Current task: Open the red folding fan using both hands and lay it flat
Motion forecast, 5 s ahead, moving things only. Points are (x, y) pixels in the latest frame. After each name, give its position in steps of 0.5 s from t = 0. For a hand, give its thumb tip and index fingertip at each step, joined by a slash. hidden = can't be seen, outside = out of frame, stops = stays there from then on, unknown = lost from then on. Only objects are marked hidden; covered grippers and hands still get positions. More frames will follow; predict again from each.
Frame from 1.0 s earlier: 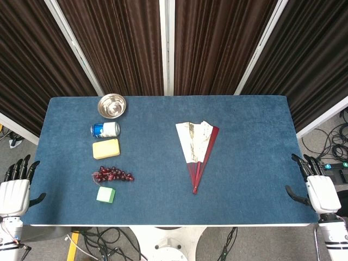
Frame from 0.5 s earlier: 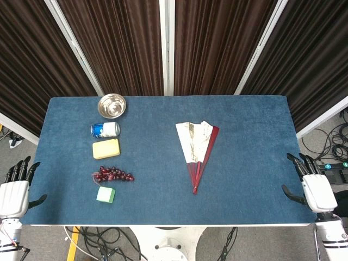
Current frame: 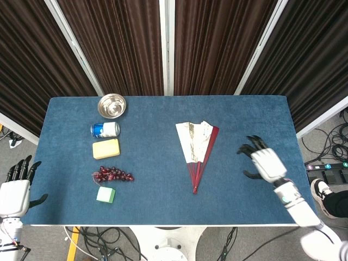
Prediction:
red and white folding fan: (196, 148) (196, 148) (196, 148) (193, 146) (195, 147) (195, 147) (179, 143) (162, 145) (157, 144) (161, 142) (170, 137)
left robot hand: (47, 195)/(41, 162) (49, 194)/(42, 162) (50, 193)/(43, 161) (51, 191)/(44, 158) (64, 182)/(59, 148) (98, 170)/(95, 133) (128, 164)/(130, 130) (142, 161)/(145, 137) (148, 155)/(148, 138) (136, 152)/(140, 143) (123, 154)/(125, 145)
right robot hand: (244, 172)/(237, 153) (215, 164)/(207, 147) (207, 161)/(201, 148) (200, 159)/(194, 151) (194, 156)/(188, 150) (192, 151)/(185, 143) (179, 146)/(171, 138) (161, 147)/(153, 139) (156, 146)/(148, 137) (162, 146)/(155, 137) (178, 149)/(171, 142)

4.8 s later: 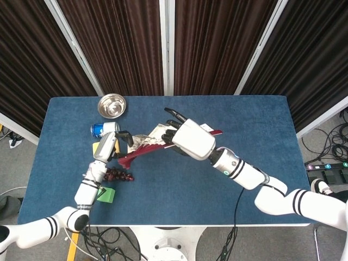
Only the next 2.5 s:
red and white folding fan: (166, 140) (175, 132) (181, 137) (190, 142) (191, 149) (189, 153)
left robot hand: (127, 154)/(131, 145) (116, 153)/(115, 146) (114, 154)/(111, 146) (118, 158)/(118, 131) (112, 158)/(111, 124) (82, 164)/(77, 129)
right robot hand: (171, 147)/(163, 139) (189, 153)/(183, 147) (202, 159)/(196, 151) (217, 163)/(204, 143) (235, 173)/(219, 144) (262, 174)/(257, 141)

